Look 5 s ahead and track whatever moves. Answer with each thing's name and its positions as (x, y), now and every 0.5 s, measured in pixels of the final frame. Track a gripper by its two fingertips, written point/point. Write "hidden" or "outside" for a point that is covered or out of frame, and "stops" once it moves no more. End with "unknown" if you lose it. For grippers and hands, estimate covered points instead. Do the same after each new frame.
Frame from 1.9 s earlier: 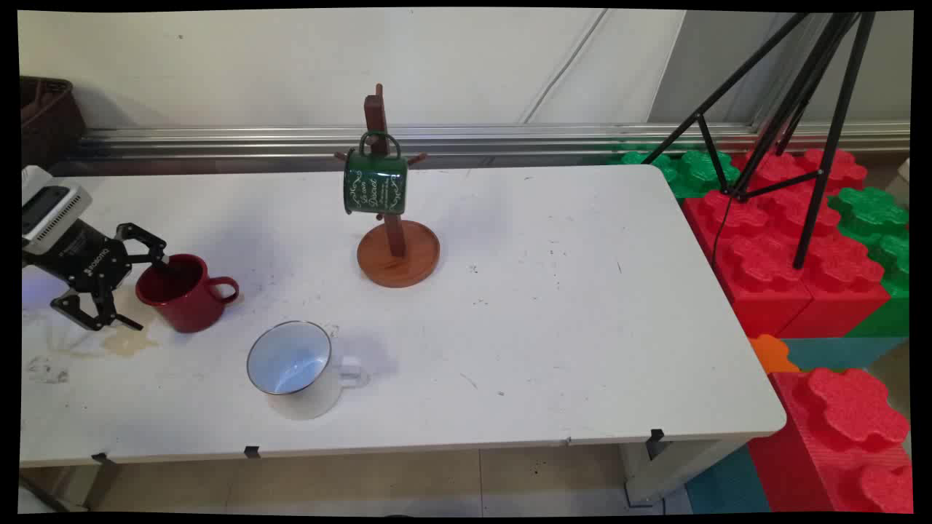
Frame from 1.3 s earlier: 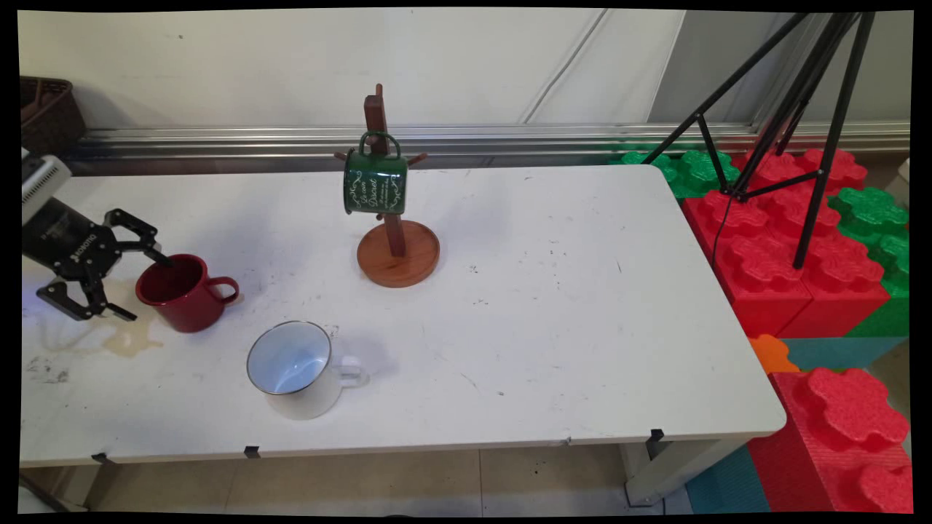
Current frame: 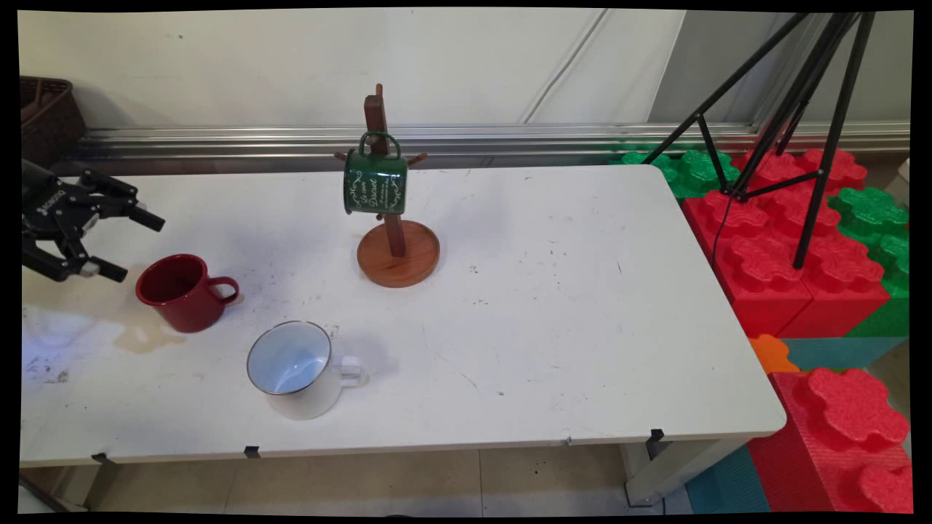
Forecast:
black two-finger gripper: (122, 277)/(162, 226) (136, 251)/(171, 204) (156, 238)/(187, 193) (166, 237)/(195, 193) (171, 233)/(200, 190) (182, 222)/(212, 180) (210, 211)/(237, 170) (245, 210)/(269, 169) (282, 212)/(301, 172) (318, 214)/(334, 174) (344, 214)/(356, 175)

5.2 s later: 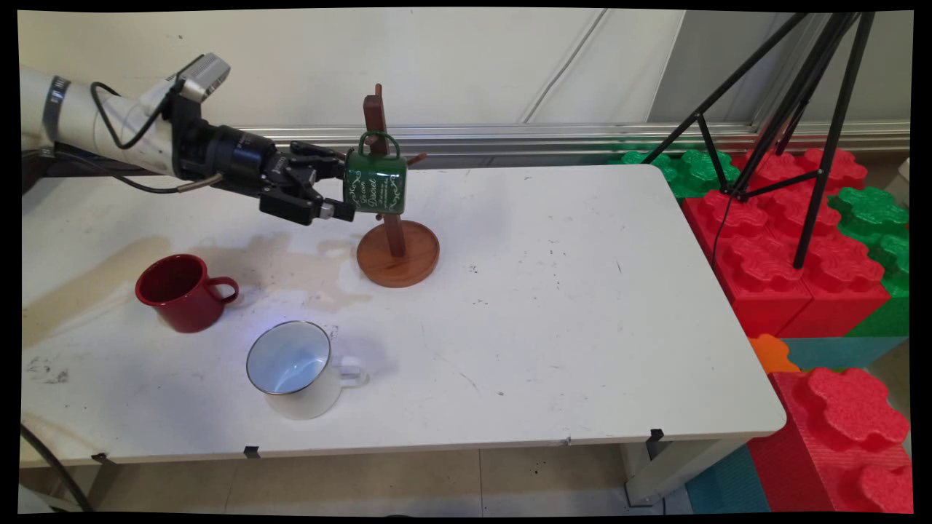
green mug: (376, 180) (376, 180) (376, 180) (375, 179) (374, 177) (368, 178) (355, 181) (331, 184) (298, 186) (266, 184) (243, 184)
black two-finger gripper: (354, 214)/(364, 175) (365, 215)/(374, 176) (376, 207)/(378, 188) (379, 203)/(379, 192) (377, 201)/(378, 190) (370, 202)/(372, 192) (354, 209)/(357, 198) (328, 213)/(332, 202) (293, 215)/(299, 203) (261, 213)/(268, 201) (237, 213)/(245, 201)

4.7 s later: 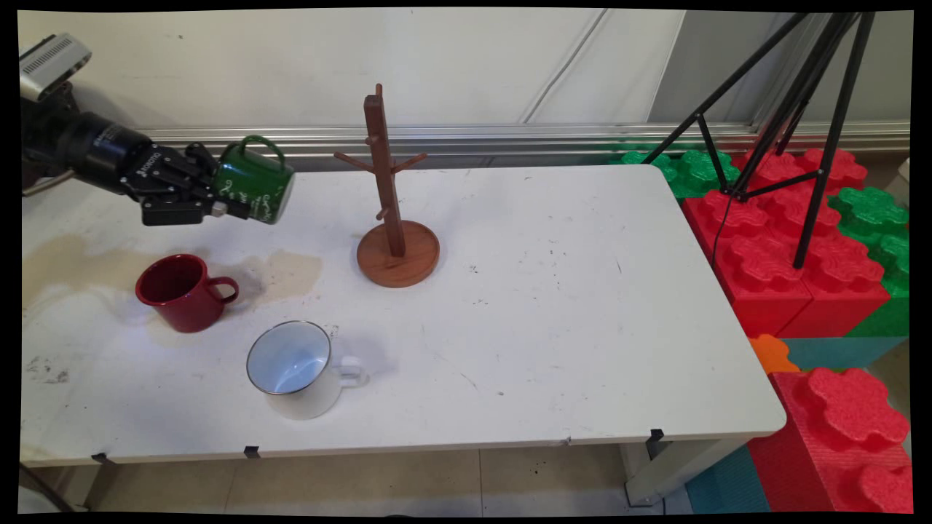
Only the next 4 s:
green mug: (253, 183) (234, 185) (219, 185) (212, 193) (207, 203) (203, 213) (205, 221) (207, 229) (208, 234)
black two-finger gripper: (248, 211)/(255, 199) (228, 214)/(236, 202) (212, 211)/(219, 201) (205, 219)/(212, 209) (199, 228)/(206, 217) (194, 236)/(201, 226) (194, 245)/(203, 229) (194, 253)/(205, 232) (194, 258)/(207, 234)

